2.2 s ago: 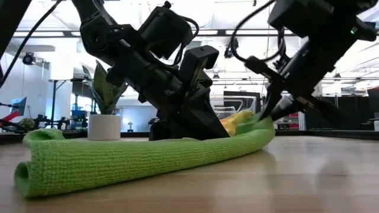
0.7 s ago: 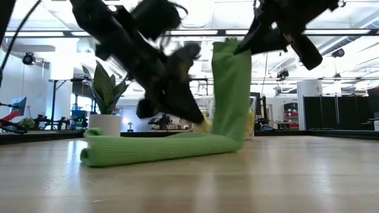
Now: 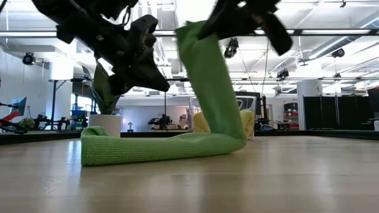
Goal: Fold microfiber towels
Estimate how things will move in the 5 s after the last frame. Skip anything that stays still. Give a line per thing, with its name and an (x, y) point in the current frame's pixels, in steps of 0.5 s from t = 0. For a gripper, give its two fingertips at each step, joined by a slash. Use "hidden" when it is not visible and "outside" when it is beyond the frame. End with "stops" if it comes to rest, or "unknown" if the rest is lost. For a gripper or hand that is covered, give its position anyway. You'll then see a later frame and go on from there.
green microfiber towel: (187, 118) (151, 118) (145, 121) (124, 131) (105, 138) (83, 137) (73, 136) (71, 138) (71, 139) (71, 140) (71, 144)
robot's left gripper: (170, 89)/(170, 88) (156, 79)/(156, 79) (152, 82)/(152, 82) (154, 79)/(154, 78) (153, 78)/(153, 78) (154, 77)/(154, 76) (152, 74)/(152, 73) (86, 63)/(85, 62) (73, 104)/(72, 102) (42, 98)/(42, 96) (17, 137)/(17, 136)
robot's right gripper: (204, 39)/(204, 40) (148, 50)/(149, 51) (136, 65)/(138, 66) (115, 87)/(116, 88) (82, 119)/(85, 121) (41, 86)/(68, 103) (45, 23)/(78, 51) (222, 34)/(237, 47) (189, 56)/(202, 76) (193, 88)/(207, 106) (179, 90)/(201, 119)

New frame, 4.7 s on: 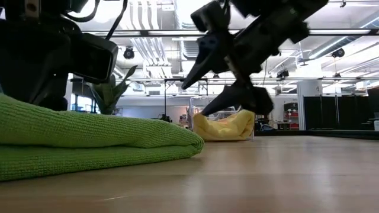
green microfiber towel: (71, 141) (71, 147) (69, 147) (75, 144) (84, 138) (100, 128) (169, 90) (186, 77) (189, 89) (197, 101) (207, 95)
yellow microfiber towel: (224, 127) (224, 127) (224, 127) (224, 127) (224, 127) (224, 127) (224, 127) (224, 127) (226, 127) (231, 127) (236, 127)
robot's left gripper: (21, 109)/(21, 107) (20, 147)/(20, 147) (22, 150)/(22, 150) (22, 151)/(22, 150) (22, 151)/(22, 151) (31, 149)/(30, 148) (104, 42)/(104, 41) (103, 30)/(103, 30) (97, 47)/(97, 47) (104, 49)/(104, 49) (106, 50)/(106, 50)
robot's right gripper: (185, 91)/(202, 113) (177, 119)/(204, 148) (124, 126)/(156, 167) (142, 107)/(164, 144) (162, 95)/(174, 121) (168, 97)/(168, 97) (197, 46)/(197, 46) (189, 34)/(189, 35) (186, 63)/(186, 63) (223, 80)/(223, 80) (228, 80)/(228, 80)

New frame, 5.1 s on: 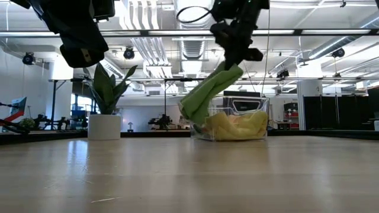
green microfiber towel: (207, 93) (224, 94) (229, 104) (231, 106) (230, 105) (230, 108) (232, 109) (234, 111) stops
robot's left gripper: (106, 51)/(106, 50) (111, 53)/(111, 53) (113, 57)/(113, 57) (129, 55)/(129, 55) (130, 55)/(130, 55) (129, 55)/(129, 55) (126, 54)/(126, 54) (126, 54)/(126, 54) (126, 55)/(126, 55) (124, 57)/(124, 57) (124, 60)/(124, 60)
robot's right gripper: (227, 74)/(227, 74) (245, 79)/(245, 79) (254, 100)/(254, 100) (251, 109)/(252, 109) (245, 86)/(247, 88) (222, 81)/(222, 82) (209, 98)/(209, 98) (220, 103)/(220, 103) (218, 99)/(218, 99) (204, 102)/(204, 102) (208, 123)/(208, 123)

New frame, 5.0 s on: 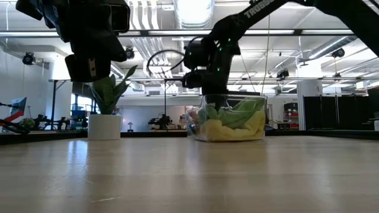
green microfiber towel: (232, 113) (232, 112) (232, 112) (230, 112) (229, 113) (230, 113) (232, 114) (234, 114) (235, 114) (234, 114) (221, 115)
clear plastic bin: (226, 118) (226, 118) (226, 118) (224, 118) (224, 118) (225, 118) (227, 118) (228, 118) (229, 118) (228, 119) (211, 120)
robot's left gripper: (124, 60)/(124, 60) (124, 60)/(124, 60) (124, 60)/(124, 60) (124, 60)/(124, 60) (124, 61)/(124, 61) (124, 60)/(124, 60) (125, 61)/(125, 61) (126, 62)/(126, 62) (132, 67)/(132, 67) (137, 56)/(137, 56) (141, 51)/(141, 51)
robot's right gripper: (208, 123)/(208, 123) (217, 100)/(217, 100) (204, 104)/(204, 104) (206, 98)/(206, 98) (243, 98)/(243, 98) (249, 111)/(249, 111) (247, 102)/(247, 102) (246, 109)/(246, 109) (258, 87)/(258, 87) (251, 88)/(251, 88) (255, 112)/(255, 112)

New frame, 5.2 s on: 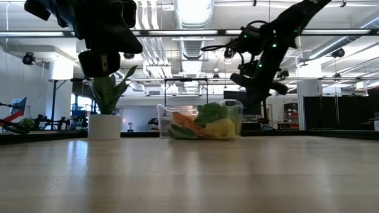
clear plastic bin: (200, 121) (196, 121) (191, 121) stops
yellow microfiber towel: (220, 128) (217, 129) (214, 129) stops
robot's left gripper: (140, 51)/(140, 51) (137, 50)/(137, 50) (142, 56)/(142, 56) (142, 56)/(142, 56) (168, 1)/(168, 1) outside (99, 19)/(99, 19) (102, 81)/(102, 81) (100, 99)/(100, 99) (98, 109)/(98, 109) (96, 116)/(96, 116)
robot's right gripper: (248, 110)/(248, 110) (229, 92)/(229, 92) (216, 101)/(216, 101) (225, 101)/(225, 101) outside outside (302, 0)/(302, 0) (292, 26)/(292, 26) (289, 52)/(289, 52) (290, 66)/(290, 66) (290, 66)/(290, 66)

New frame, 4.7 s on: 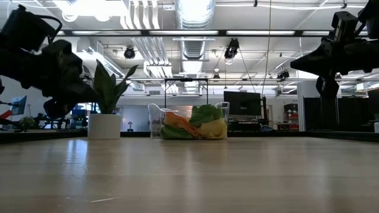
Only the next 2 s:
robot's left gripper: (97, 112)/(97, 112) (95, 119)/(95, 119) (92, 125)/(92, 125) (88, 134)/(88, 134) (81, 146)/(81, 146)

